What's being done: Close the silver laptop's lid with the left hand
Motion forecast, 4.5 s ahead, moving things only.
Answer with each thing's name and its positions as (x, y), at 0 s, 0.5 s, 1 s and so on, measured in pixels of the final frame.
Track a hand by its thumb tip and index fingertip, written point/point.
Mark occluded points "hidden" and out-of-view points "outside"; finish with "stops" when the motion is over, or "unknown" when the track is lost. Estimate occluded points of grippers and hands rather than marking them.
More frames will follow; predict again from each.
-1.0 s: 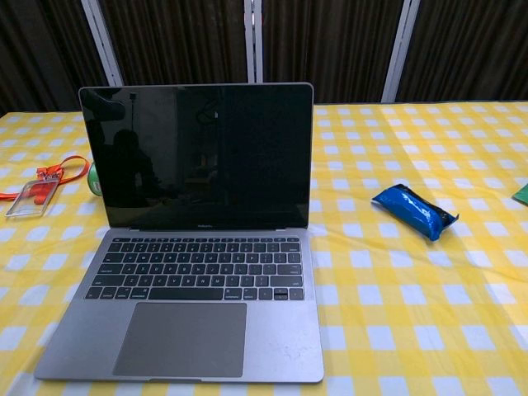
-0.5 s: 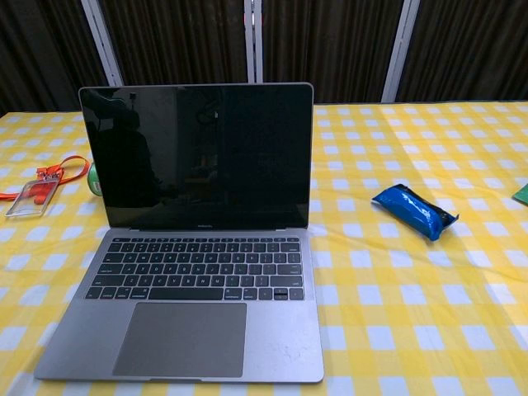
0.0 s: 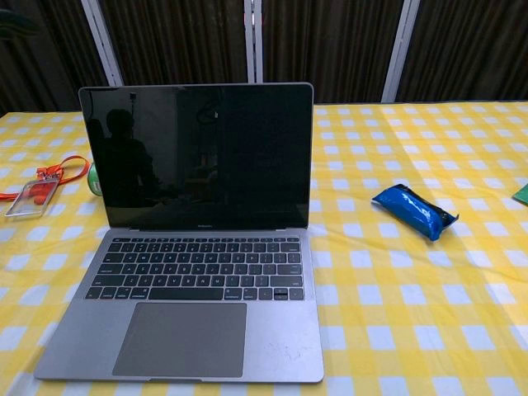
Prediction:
silver laptop: (195, 234) (195, 234) (194, 234) (193, 237) (190, 255) (187, 288) (185, 306) (187, 307) stops
left robot hand: (0, 51)/(40, 31) (116, 43)/(168, 56) (132, 52)/(179, 77) (123, 55)/(179, 85) (111, 80)/(177, 115) (114, 141)/(183, 179) (133, 211)/(196, 247) (147, 259)/(203, 295) (139, 232)/(195, 237) (119, 166)/(181, 123)

